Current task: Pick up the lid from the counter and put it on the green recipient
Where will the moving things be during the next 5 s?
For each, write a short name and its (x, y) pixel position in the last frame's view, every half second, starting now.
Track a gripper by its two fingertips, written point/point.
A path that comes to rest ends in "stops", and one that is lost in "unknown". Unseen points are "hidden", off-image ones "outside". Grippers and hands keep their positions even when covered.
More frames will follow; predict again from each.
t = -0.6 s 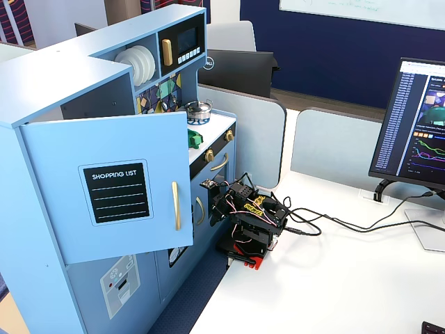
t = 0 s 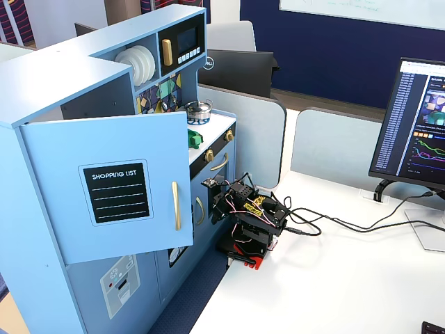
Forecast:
green lid: (189, 138) (189, 138) (189, 138) (189, 138) (189, 138) (189, 138) (188, 137) (188, 137) (188, 137) (186, 126) (184, 115)
black robot gripper: (211, 225)/(212, 224) (201, 188)/(203, 186) (192, 150)/(193, 148) (189, 148)/(191, 146) (185, 142)/(193, 137) (181, 142)/(192, 136) (178, 143)/(191, 135) (176, 143)/(190, 135) (178, 143)/(189, 135) (179, 132)/(189, 125) (176, 124)/(186, 117)

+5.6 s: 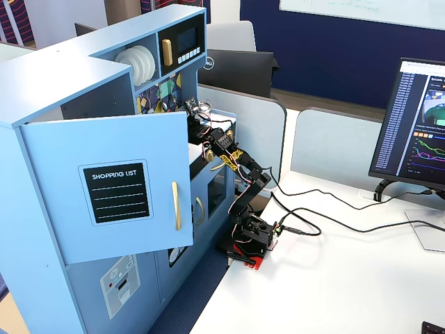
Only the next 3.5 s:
black robot gripper: (165, 130)/(175, 123) (158, 134)/(169, 126) (152, 138)/(163, 129) (158, 134)/(170, 125) (171, 141)/(181, 131) (190, 176)/(198, 165) (202, 212)/(208, 204) (209, 224)/(211, 221)

